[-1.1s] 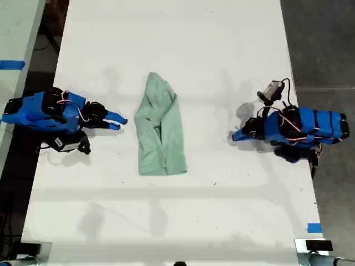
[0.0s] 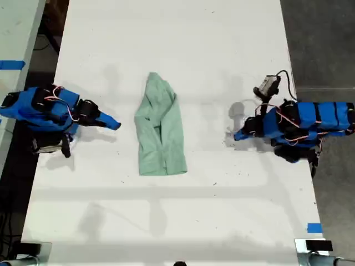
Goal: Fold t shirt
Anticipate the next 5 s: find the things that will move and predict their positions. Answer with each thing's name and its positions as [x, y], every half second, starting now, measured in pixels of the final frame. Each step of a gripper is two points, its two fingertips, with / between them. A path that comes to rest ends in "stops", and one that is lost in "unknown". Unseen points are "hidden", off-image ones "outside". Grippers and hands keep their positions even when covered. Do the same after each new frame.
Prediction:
green t-shirt: [161, 129] [161, 129] [160, 130] [155, 120] [151, 106] [154, 104] stops
robot's left gripper: [119, 128]/[119, 128] [139, 162]/[147, 163] [149, 170]/[154, 171] [150, 154]/[151, 154] [132, 80]/[143, 78] [122, 57]/[125, 57] [116, 126]/[116, 126] [120, 132]/[120, 132] [121, 124]/[122, 123] stops
robot's right gripper: [237, 138]/[238, 138] [192, 156]/[201, 154] [183, 161]/[191, 159] [168, 133]/[169, 132] [167, 81]/[176, 83] [215, 74]/[219, 75] [242, 131]/[242, 131] [238, 144]/[244, 145] stops

